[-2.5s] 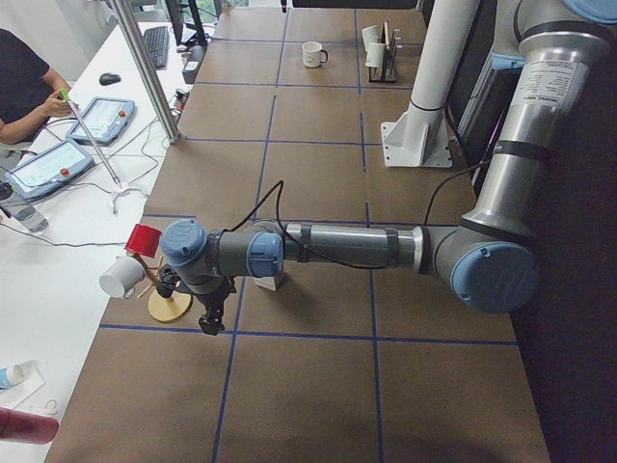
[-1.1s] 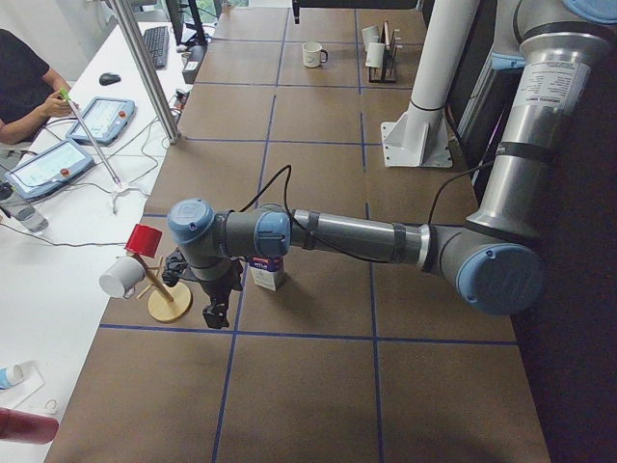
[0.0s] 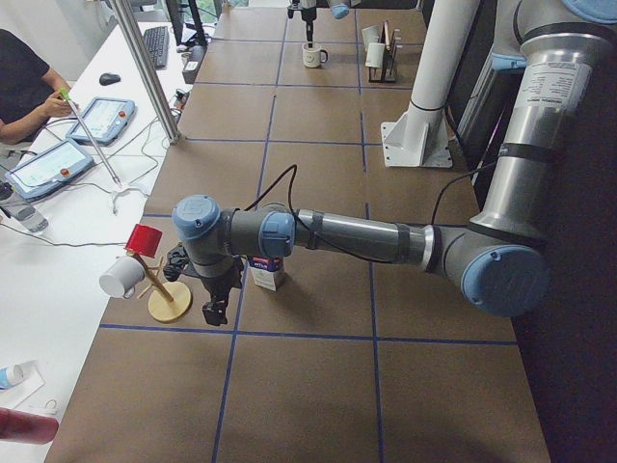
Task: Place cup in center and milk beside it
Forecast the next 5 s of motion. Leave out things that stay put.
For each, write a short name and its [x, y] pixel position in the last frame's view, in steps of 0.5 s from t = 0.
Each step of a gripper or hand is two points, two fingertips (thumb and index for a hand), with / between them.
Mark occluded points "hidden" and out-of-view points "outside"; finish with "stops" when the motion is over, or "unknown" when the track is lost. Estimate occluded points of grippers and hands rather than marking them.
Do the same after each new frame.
white mug with dark handle: [313, 55] [304, 66] [294, 78] [289, 99] [285, 124] [286, 128] stops
blue and white milk carton: [266, 264] [266, 264] [266, 264] [266, 264] [266, 264] [266, 264] [266, 264] [266, 264] [266, 264] [266, 264] [261, 224]
hand on the right: [60, 93]/[69, 98] [36, 75]/[39, 81] [13, 58]/[9, 64] outside outside outside outside outside outside outside outside
robot's left gripper: [224, 322]/[238, 290] [228, 317]/[242, 285] [231, 310]/[245, 278] [231, 306]/[244, 274] [231, 304]/[244, 272] [231, 295]/[244, 263] [239, 263]/[250, 234] [237, 251]/[251, 225] [247, 257]/[261, 232] [255, 266]/[267, 242] [258, 249]/[264, 235]
robot's right gripper: [312, 54]/[313, 49] [310, 54]/[310, 53] [294, 69]/[294, 69] [291, 102]/[292, 101] [289, 119]/[289, 119] [289, 127]/[291, 123] [276, 98]/[283, 91] [277, 75]/[280, 68] stops

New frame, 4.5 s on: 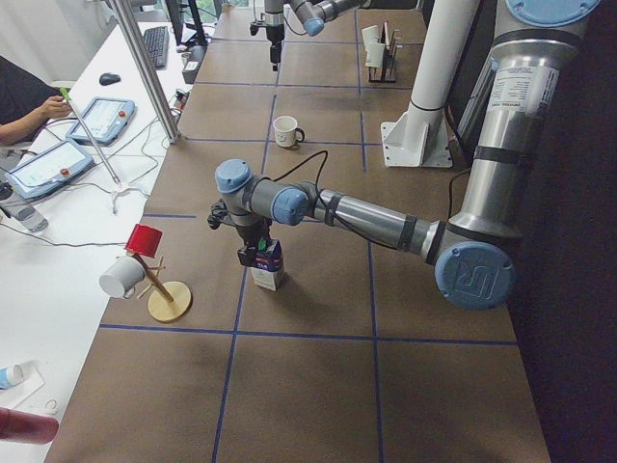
blue and white milk carton: [266, 264] [261, 222] [263, 178] [278, 140] stops
hand on the right: outside outside [21, 62]/[19, 69] [65, 92]/[71, 99] [64, 91]/[71, 99] [62, 91]/[70, 98] stops
robot's left gripper: [255, 266]/[267, 242] [258, 247]/[264, 233] [262, 166]/[263, 157] [274, 133]/[275, 125] [276, 131]/[277, 124] [274, 129]/[276, 114] [249, 128]/[254, 109] [219, 204]/[232, 181] [194, 306]/[214, 276] [196, 326]/[212, 292] [206, 322]/[222, 289]
robot's right gripper: [277, 76]/[280, 68] [277, 76]/[280, 68] [275, 69]/[278, 62] [274, 64]/[277, 57] [274, 63]/[277, 56] [274, 62]/[277, 55] [270, 40]/[272, 34] [274, 20]/[274, 13] [280, 12]/[279, 5] stops

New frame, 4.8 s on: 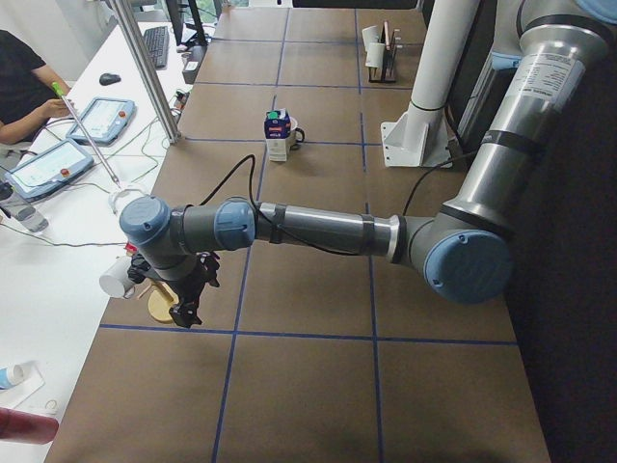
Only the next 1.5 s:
robot's left gripper: [199, 322]/[216, 289] [216, 328]/[231, 294] [220, 327]/[237, 293] [217, 318]/[235, 286]

